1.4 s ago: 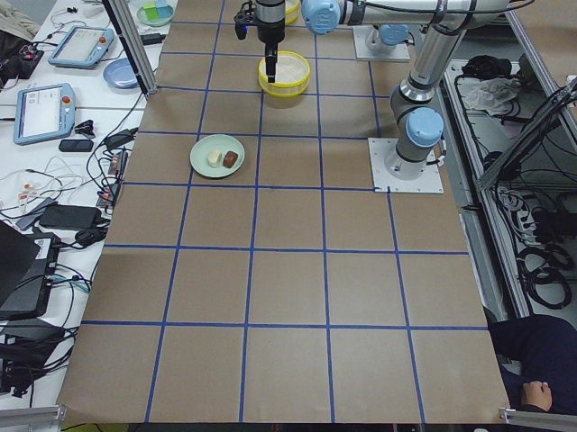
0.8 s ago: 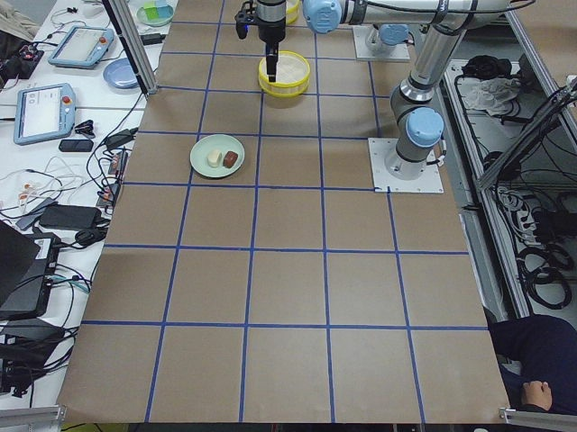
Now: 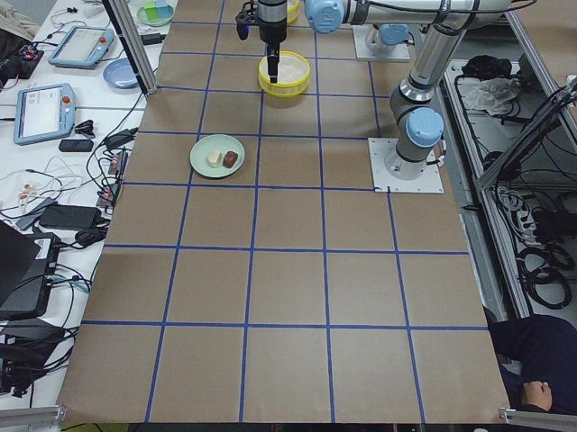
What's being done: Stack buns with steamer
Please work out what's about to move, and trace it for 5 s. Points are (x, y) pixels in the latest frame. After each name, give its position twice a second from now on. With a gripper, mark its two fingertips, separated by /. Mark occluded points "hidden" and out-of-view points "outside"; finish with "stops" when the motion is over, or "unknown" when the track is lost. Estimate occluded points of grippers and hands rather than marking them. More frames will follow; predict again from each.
white bun: (214, 158) (214, 158) (214, 158) (214, 158) (214, 158) (214, 158) (214, 158) (214, 158) (214, 158) (214, 153) (232, 117)
robot's left gripper: (274, 83)/(275, 65) (268, 88)/(272, 70) (262, 93)/(267, 74) (256, 97)/(261, 79) (234, 120)/(239, 101) (211, 145)/(217, 127) (204, 159)/(210, 141) (207, 165)/(213, 147) (210, 164)/(214, 154) (210, 154)/(210, 152) (216, 118)/(217, 116)

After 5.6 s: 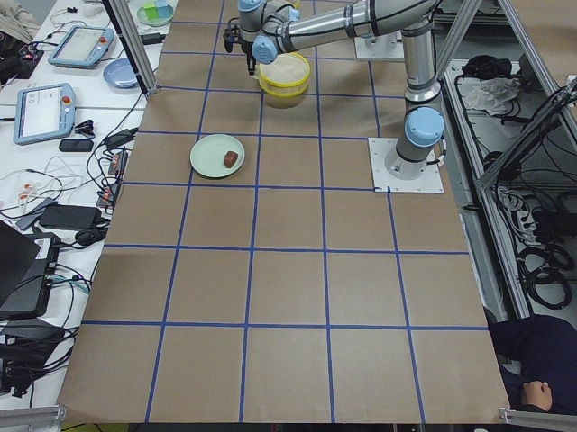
white bun: (255, 73) (269, 74) (283, 76) (284, 76) hidden hidden hidden hidden hidden hidden hidden
brown bun: (230, 159) (230, 159) (230, 159) (230, 159) (230, 159) (230, 159) (230, 159) (230, 159) (229, 159) (224, 156) (223, 147)
yellow steamer tier: (277, 8) (273, 4) (269, 1) (266, 1) (268, 11) (272, 28) (277, 45) (281, 53) (285, 60) stops
robot's left gripper: (253, 76)/(253, 74) (279, 73)/(279, 72) (281, 78)/(281, 75) (277, 80)/(276, 64) (256, 88)/(256, 70) (241, 120)/(245, 101) (232, 142)/(242, 126) (222, 157)/(237, 143) (221, 162)/(234, 150) (224, 162)/(228, 158) (216, 147)/(218, 145)
robot's right gripper: outside outside outside outside outside (269, 9)/(269, 8) (283, 32)/(283, 31) (289, 42)/(290, 40) (290, 45)/(290, 44) (289, 47)/(289, 46) (286, 47)/(287, 42)

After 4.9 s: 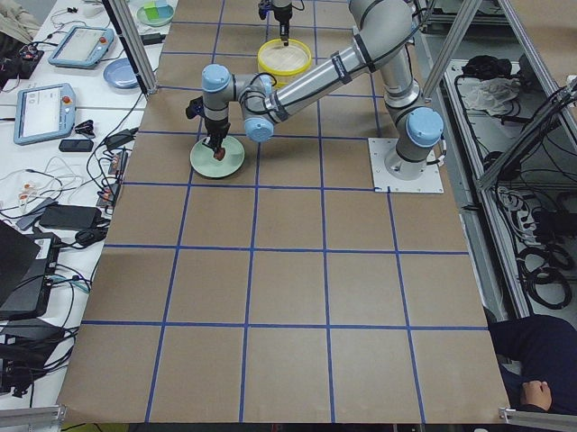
brown bun: (220, 153) (238, 117) (256, 80) (270, 62) (278, 64) (284, 65) stops
robot's left gripper: (217, 151)/(218, 149) (224, 120)/(225, 118) (248, 77)/(248, 75) (274, 60)/(274, 59) (282, 64)/(281, 60) (280, 65)/(279, 48) (268, 62)/(267, 44) (255, 72)/(258, 55) (260, 76)/(263, 58) (266, 77)/(269, 59) (270, 75)/(272, 58)
robot's right gripper: (288, 47)/(288, 45) (276, 26)/(279, 14) outside outside outside stops

